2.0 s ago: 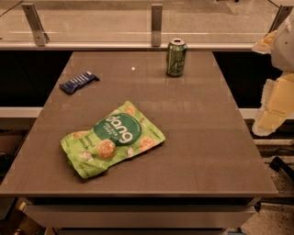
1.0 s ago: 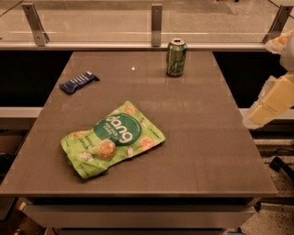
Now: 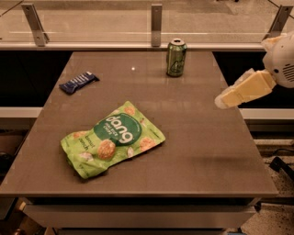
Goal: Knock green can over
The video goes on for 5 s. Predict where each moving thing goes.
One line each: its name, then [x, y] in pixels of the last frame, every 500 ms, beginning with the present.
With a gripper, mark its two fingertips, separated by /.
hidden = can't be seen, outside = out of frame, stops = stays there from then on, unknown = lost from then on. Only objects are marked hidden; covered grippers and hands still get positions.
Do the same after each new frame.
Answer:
robot gripper with yellow fingers: [219, 103]/[263, 43] [207, 98]/[258, 46] [203, 95]/[257, 50] [201, 93]/[255, 51] [195, 86]/[251, 54] [191, 80]/[246, 54] [185, 78]/[240, 56] [178, 74]/[232, 56] [170, 70]/[223, 55] [165, 67]/[218, 53] [162, 65]/[214, 52]

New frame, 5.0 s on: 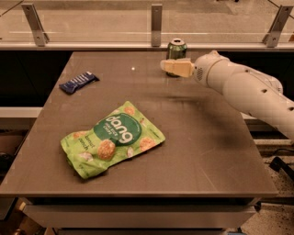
robot gripper with yellow fingers: [162, 65]/[214, 52] [169, 64]/[218, 52] [174, 61]/[221, 50] [174, 60]/[222, 45] [171, 58]/[218, 41] [166, 60]/[211, 42] [162, 62]/[202, 43] [165, 58]/[192, 45] [168, 54]/[182, 46] stops

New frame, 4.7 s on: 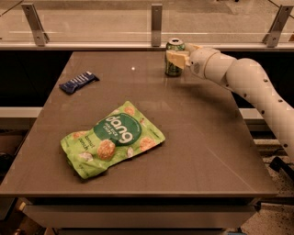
green soda can: [175, 57] [174, 57] [177, 56] [180, 54] [184, 52] [187, 55] [189, 57] [189, 61] [186, 64] [183, 68] [177, 72]
robot gripper with yellow fingers: [167, 54]/[181, 46] [167, 54]/[181, 46] [169, 53]/[183, 45] [172, 51]/[185, 43] [174, 49]/[186, 41] [176, 53]/[186, 44] [177, 57]/[187, 47] [177, 62]/[186, 51] [174, 66]/[183, 55] [171, 69]/[180, 58] [165, 73]/[174, 62]

